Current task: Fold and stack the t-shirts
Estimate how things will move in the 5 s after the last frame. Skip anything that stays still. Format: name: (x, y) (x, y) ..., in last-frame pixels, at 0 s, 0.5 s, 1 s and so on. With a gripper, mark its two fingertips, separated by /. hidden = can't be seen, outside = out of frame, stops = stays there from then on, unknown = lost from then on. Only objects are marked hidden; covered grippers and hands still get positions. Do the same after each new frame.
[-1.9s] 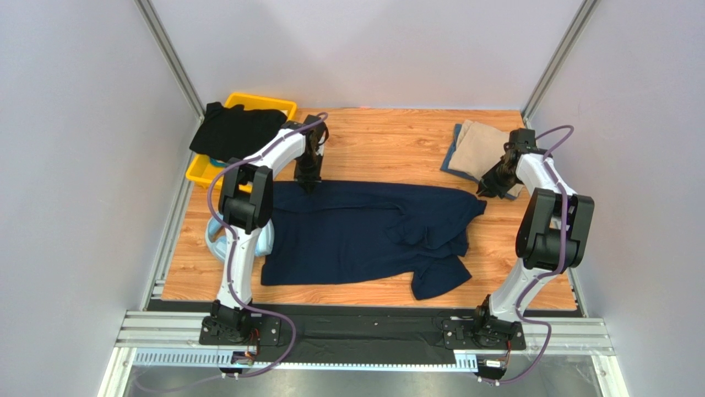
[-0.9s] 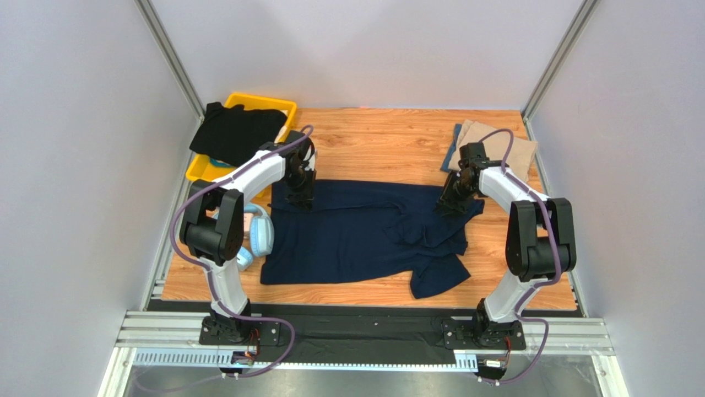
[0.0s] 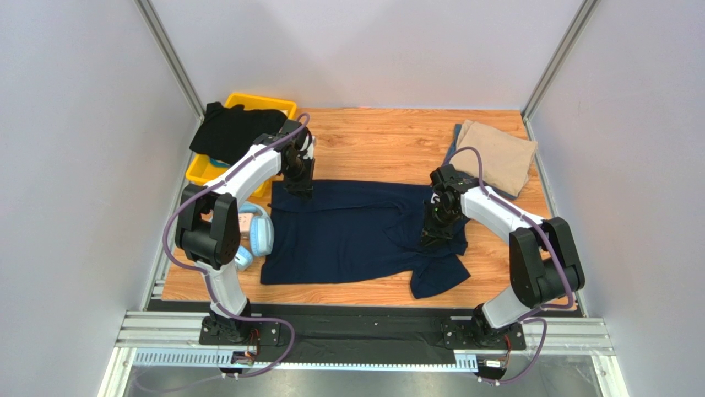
robot's left gripper: (307, 197)/(311, 197) (308, 199)/(311, 199) (309, 202)/(313, 202) (313, 202)/(318, 202) (313, 206)/(317, 206) (298, 213)/(303, 213) (290, 228)/(296, 228) (290, 236)/(296, 235) (293, 239)/(299, 238) (300, 242)/(306, 241) (292, 239)/(303, 238)
robot's right gripper: (419, 244)/(423, 245) (421, 217)/(428, 219) (425, 214)/(433, 216) (422, 220)/(430, 222) (418, 234)/(425, 236) (417, 244)/(428, 247) (418, 253)/(432, 258) (432, 244)/(445, 252) (440, 247)/(454, 256) (437, 257)/(456, 268) (425, 245)/(444, 256)

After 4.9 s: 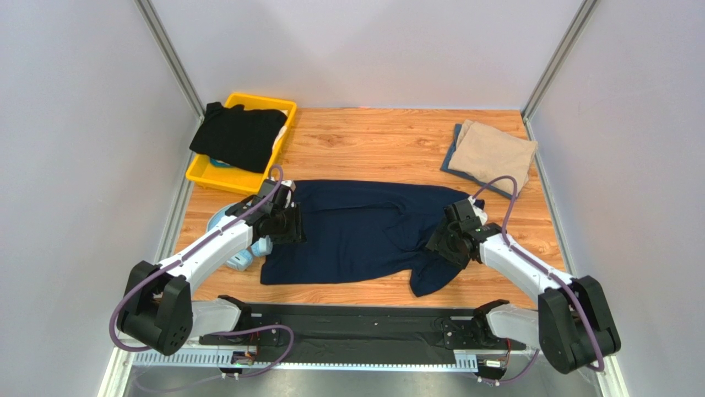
navy blue t-shirt: (368, 233) (368, 232) (368, 232) (368, 232) (367, 232) (366, 231) (363, 229) (358, 227) stops
robot's left gripper: (294, 240)/(305, 239) (292, 241)/(303, 239) (293, 238)/(304, 237) (293, 236)/(304, 235) (293, 237)/(303, 236) (291, 233)/(296, 233) (292, 246)/(301, 244) (291, 248)/(301, 246) (286, 267)/(297, 265) stops
robot's right gripper: (428, 250)/(447, 262) (425, 248)/(443, 260) (432, 257)/(451, 270) (425, 272)/(445, 283) (423, 273)/(441, 283) (421, 279)/(421, 279) (430, 270)/(430, 270) (436, 250)/(436, 250) (438, 240)/(438, 240) (440, 234)/(440, 234) (440, 230)/(440, 230)

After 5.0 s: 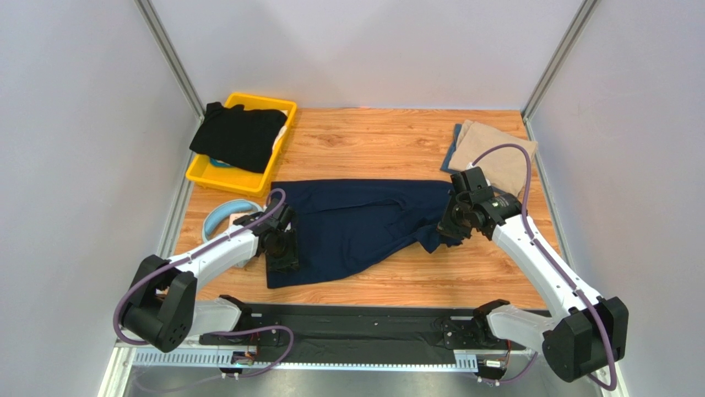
robot's right gripper: (439, 230)/(439, 230) (438, 230)/(438, 230) (437, 230)/(437, 230) (428, 228)/(428, 228) (427, 231)/(427, 231) (429, 236)/(429, 236) (430, 234)/(430, 234) (427, 227)/(427, 227) stops

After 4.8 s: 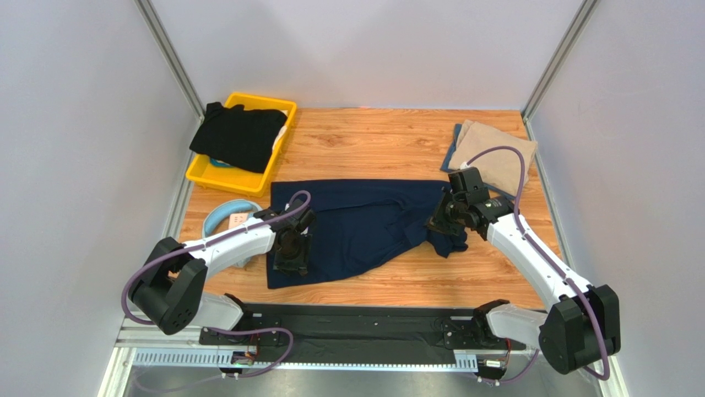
robot's left gripper: (290, 273)/(304, 274) (289, 274)/(303, 275) (288, 275)/(302, 276) (289, 275)/(302, 276) (300, 278)/(300, 278) (304, 279)/(304, 279) (303, 279)/(303, 279) (302, 274)/(302, 274) stops
robot's right gripper: (427, 225)/(427, 225) (427, 222)/(427, 222) (429, 223)/(429, 223) (432, 223)/(432, 223) (431, 223)/(431, 223) (431, 223)/(431, 223) (432, 223)/(432, 223) (433, 221)/(433, 221) (436, 222)/(436, 222) (438, 223)/(438, 223) (442, 222)/(442, 222)

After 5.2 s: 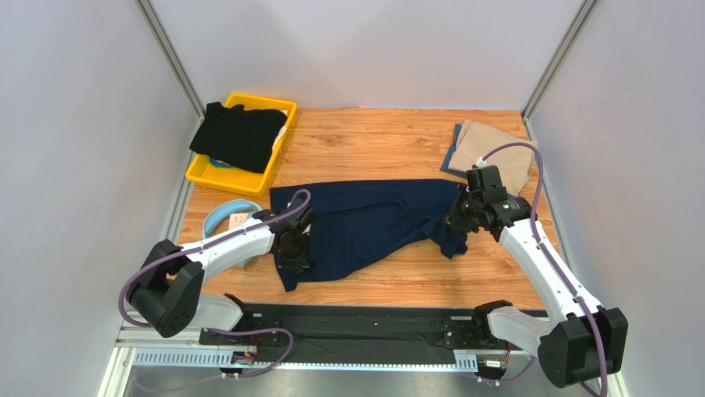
navy blue t-shirt: (359, 224) (361, 221) (364, 218) (365, 218) (367, 219) (373, 216) (374, 211) stops
robot's left gripper: (302, 272)/(302, 272) (303, 263)/(303, 263) (299, 265)/(299, 265) (298, 266)/(298, 266) (297, 270)/(297, 270) (290, 246)/(290, 246) (288, 227)/(288, 227) (290, 219)/(290, 219) (292, 212)/(292, 212) (284, 210)/(286, 210) (282, 199)/(285, 199)
robot's right gripper: (446, 222)/(446, 222) (449, 219)/(449, 219) (456, 216)/(456, 216) (461, 215)/(461, 215) (461, 227)/(461, 227) (467, 240)/(467, 240) (465, 211)/(465, 211) (460, 199)/(460, 199) (457, 195)/(457, 195) (454, 194)/(454, 194) (452, 189)/(452, 189)

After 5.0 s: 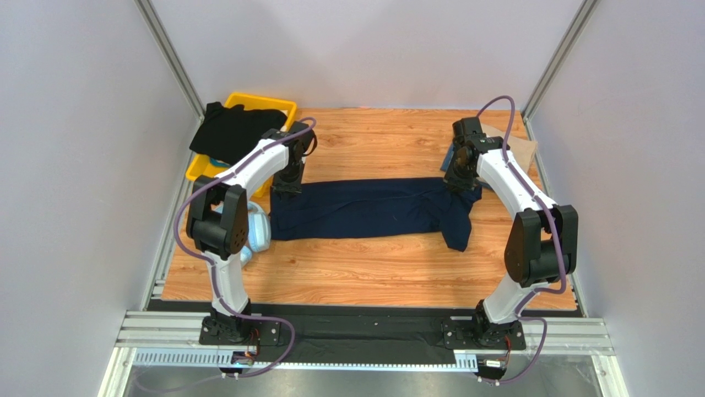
navy blue t-shirt: (376, 210) (376, 210) (377, 210) (378, 210) (378, 210) (378, 210) (378, 211) (371, 216) (356, 220) (343, 223) (343, 222)
robot's left gripper: (284, 199)/(287, 199) (300, 223)/(302, 224) (303, 218)/(305, 218) (305, 223)/(308, 223) (304, 226)/(306, 226) (301, 229)/(303, 229) (303, 232)/(305, 233) (309, 245)/(310, 246) (313, 267)/(313, 268) (313, 277)/(314, 278) (321, 280)/(322, 281)
robot's right gripper: (452, 189)/(452, 189) (450, 192)/(450, 192) (451, 190)/(451, 190) (451, 186)/(454, 187) (460, 168)/(469, 171) (453, 193)/(463, 196) (444, 207)/(453, 209) (443, 209)/(443, 209) (413, 207)/(413, 207) (393, 191)/(395, 191) (392, 175)/(398, 175)

